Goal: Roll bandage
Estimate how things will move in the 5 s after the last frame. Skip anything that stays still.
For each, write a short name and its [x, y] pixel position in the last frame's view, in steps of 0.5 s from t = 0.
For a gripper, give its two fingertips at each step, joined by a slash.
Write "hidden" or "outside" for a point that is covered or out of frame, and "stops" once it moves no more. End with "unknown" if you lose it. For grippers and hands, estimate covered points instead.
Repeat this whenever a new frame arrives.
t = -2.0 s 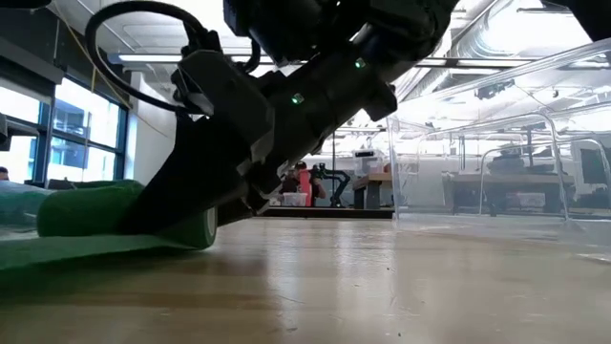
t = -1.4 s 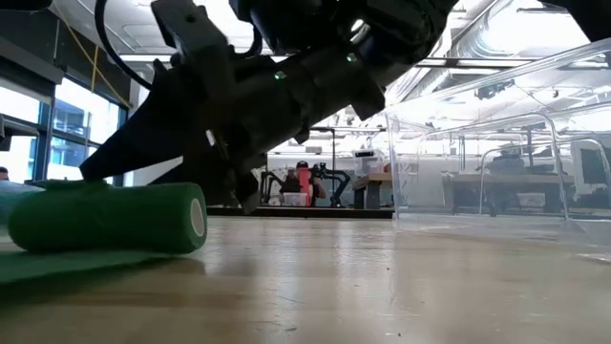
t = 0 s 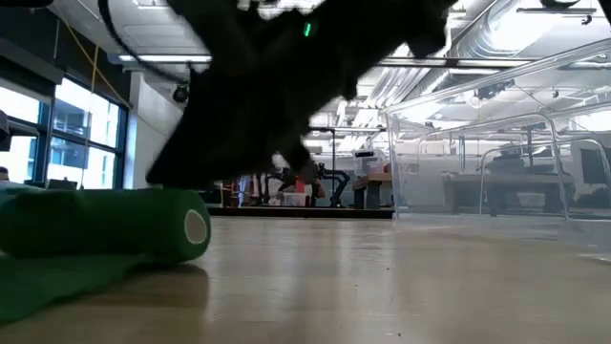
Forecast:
green bandage roll: [103, 226] [96, 229] [102, 226] [99, 227] [97, 228] [96, 226] [93, 223] [86, 220] [64, 221] [51, 221] [45, 221]
robot's left gripper: outside outside outside outside outside [62, 167]/[25, 141] [81, 220]/[46, 206] [62, 227]/[19, 208] [51, 237]/[36, 239] [67, 209]/[11, 229] [67, 130]/outside
robot's right gripper: [153, 177]/[165, 183] outside [129, 191]/[129, 191] [143, 194]/[143, 194] [149, 148]/[158, 155] [115, 174]/[154, 208] [130, 229]/[147, 236] [150, 212]/[162, 211] [108, 209]/[150, 219] [83, 160]/[130, 203] [29, 109]/[73, 161]

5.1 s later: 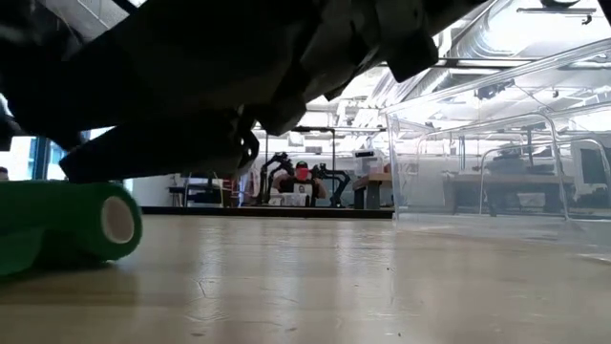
green bandage roll: [44, 222] [44, 226] [28, 231] [24, 232] hidden hidden hidden hidden [55, 216] [259, 217] [278, 214]
robot's left gripper: [85, 149]/[20, 146] outside outside outside outside outside outside outside [129, 226]/[109, 236] [281, 215]/[282, 220] [283, 108]/[284, 96]
robot's right gripper: [20, 100]/[63, 155] [46, 98]/[93, 142] [78, 131]/[116, 164] [84, 141]/[122, 173] [168, 220]/[198, 225] [181, 233]/[207, 234] [224, 243]/[244, 237] [269, 200]/[279, 198] outside outside outside

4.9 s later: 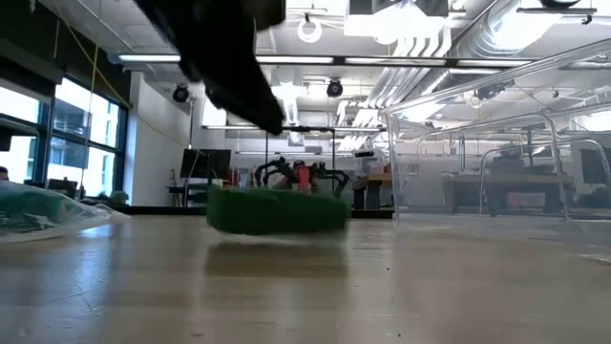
clear zipper bag: [563, 237] [597, 227] [563, 153] [444, 115] [396, 115] [320, 158] [344, 115] [352, 91] [358, 91] [356, 98] [329, 110]
robot's left gripper: [282, 137]/[283, 129] [283, 40]/[272, 29] outside outside [354, 40]/[347, 46] [273, 123]/[273, 123] outside outside outside outside outside

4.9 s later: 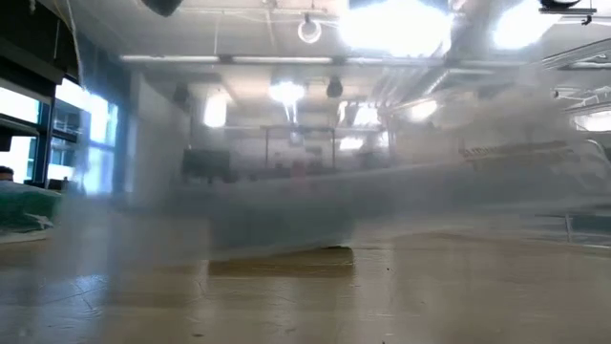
clear zipper bag: [329, 110] [329, 110] [345, 110] [383, 110] [382, 91] [386, 91] [333, 118] [339, 253] [346, 286] [358, 271] [403, 190]
robot's left gripper: outside outside outside outside outside outside outside outside [295, 99]/[295, 98] [238, 114]/[236, 113] [300, 91]/[276, 87]
robot's right gripper: outside outside outside outside outside outside outside outside [527, 247]/[432, 214] outside [474, 46]/[474, 46]

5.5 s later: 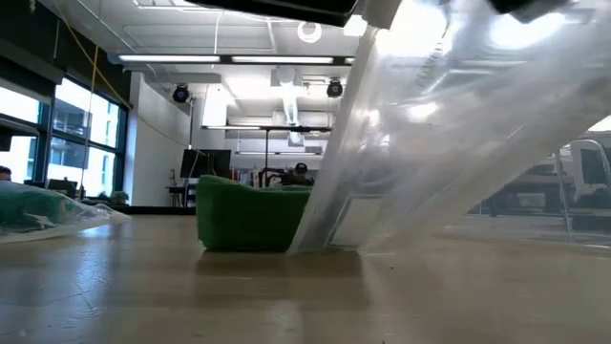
clear zipper bag: [449, 110] [434, 96] [391, 81] [284, 77] [263, 80] [268, 81] [258, 87] [254, 94] [295, 90] [320, 89] [314, 94]
robot's left gripper: [360, 18]/[368, 12] [347, 23]/[364, 15] outside outside outside outside outside outside outside outside outside

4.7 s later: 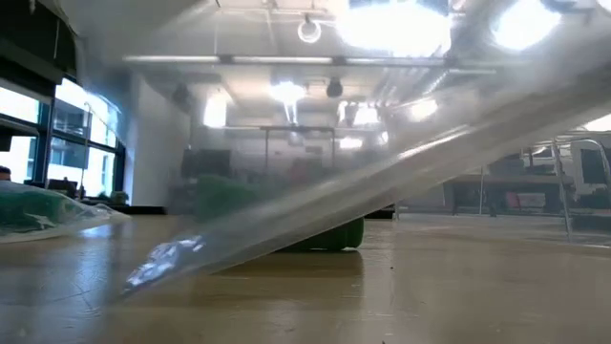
clear zipper bag: [320, 91] [310, 96] [310, 104] [306, 90] [308, 86] [310, 86] [326, 88] [330, 91] [301, 89] [288, 90] [291, 96]
robot's left gripper: outside outside outside outside outside outside outside outside outside [111, 32]/[96, 25] outside

